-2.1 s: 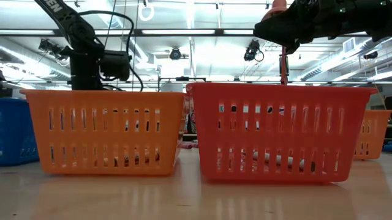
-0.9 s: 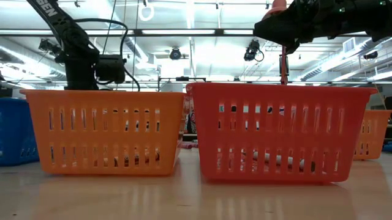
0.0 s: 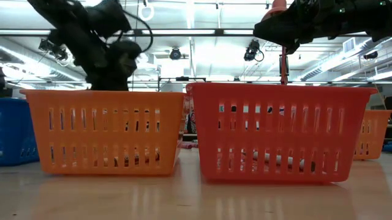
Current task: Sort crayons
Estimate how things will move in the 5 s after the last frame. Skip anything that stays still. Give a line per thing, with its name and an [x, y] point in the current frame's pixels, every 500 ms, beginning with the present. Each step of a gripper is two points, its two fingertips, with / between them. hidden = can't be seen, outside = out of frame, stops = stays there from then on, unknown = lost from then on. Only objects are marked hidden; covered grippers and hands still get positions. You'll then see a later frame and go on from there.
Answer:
thick orange crayon: hidden hidden [138, 57] [140, 69] hidden [140, 156] stops
robot's left gripper: [131, 111]/[132, 109] [133, 74]/[134, 72] [143, 50]/[145, 46] [150, 86]/[153, 83] [124, 89]/[136, 78] [105, 86]/[112, 87] [86, 107]/[89, 110] [83, 132]/[87, 133] [81, 142]/[85, 143] [82, 138]/[86, 138] [82, 138]/[88, 138]

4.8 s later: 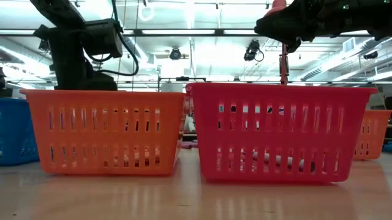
robot's left gripper: [83, 134]/[89, 133] [88, 139]/[94, 139] [81, 151]/[86, 152] [81, 149]/[82, 149] [113, 114]/[114, 113] [136, 70]/[137, 68] [145, 72]/[147, 70] [137, 99]/[143, 95] [108, 77]/[115, 75] [100, 113]/[104, 115] [93, 141]/[97, 144]

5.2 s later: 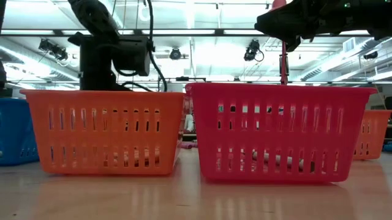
robot's left gripper: [92, 147]/[96, 150] [92, 151]/[92, 151] [105, 128]/[106, 128] [121, 84]/[122, 81] [109, 59]/[110, 55] [119, 74]/[122, 71] [113, 90]/[123, 84] [122, 88]/[127, 88] [147, 82]/[149, 87] [135, 99]/[133, 106] [142, 112]/[143, 114]
robot's right gripper: [257, 19]/[255, 25] [258, 19]/[255, 25] [258, 19]/[255, 25] [258, 19]/[255, 25] [257, 17]/[255, 23] [258, 17]/[255, 24] [258, 17]/[255, 24] [258, 17]/[255, 24] [258, 28]/[256, 33] [251, 34]/[251, 37] [231, 66]/[232, 69]

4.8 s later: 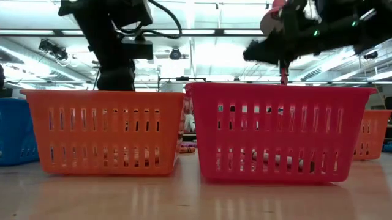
robot's left gripper: [136, 99]/[136, 104] [149, 111]/[152, 112] [149, 109]/[152, 109] [137, 132]/[142, 131] [130, 145]/[136, 146] [116, 149]/[117, 149] [127, 135]/[127, 135] [129, 91]/[130, 89] [52, 70]/[54, 68] [35, 80]/[38, 77] [70, 66]/[78, 56]
robot's right gripper: [242, 53]/[243, 56] [215, 82]/[216, 85] [199, 96]/[201, 98] [203, 99]/[205, 100] [203, 98]/[205, 98] [203, 98]/[205, 98] [207, 101]/[208, 101] [211, 101]/[212, 101] stops

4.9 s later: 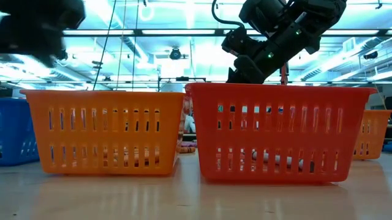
robot's left gripper: [52, 68]/[59, 57] [112, 92]/[119, 88] [139, 126]/[145, 124] [144, 140]/[151, 140] [133, 147]/[138, 149] [123, 147]/[124, 148] [125, 138]/[126, 138] [123, 137]/[124, 138] [122, 144]/[123, 144] [119, 146]/[121, 147] [126, 138]/[127, 138]

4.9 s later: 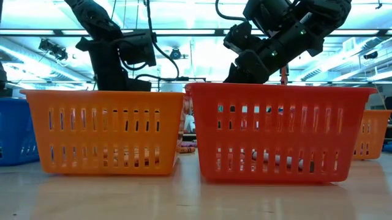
long dark crayon: hidden hidden hidden hidden hidden hidden hidden hidden hidden [58, 68] [45, 76]
robot's left gripper: [125, 138]/[126, 139] [126, 141]/[127, 141] [118, 148]/[119, 148] [114, 151]/[114, 151] [119, 131]/[119, 131] [113, 145]/[112, 147] [112, 149]/[112, 149] [119, 144]/[119, 144] [130, 102]/[130, 102] [82, 76]/[82, 75] [44, 70]/[45, 68]

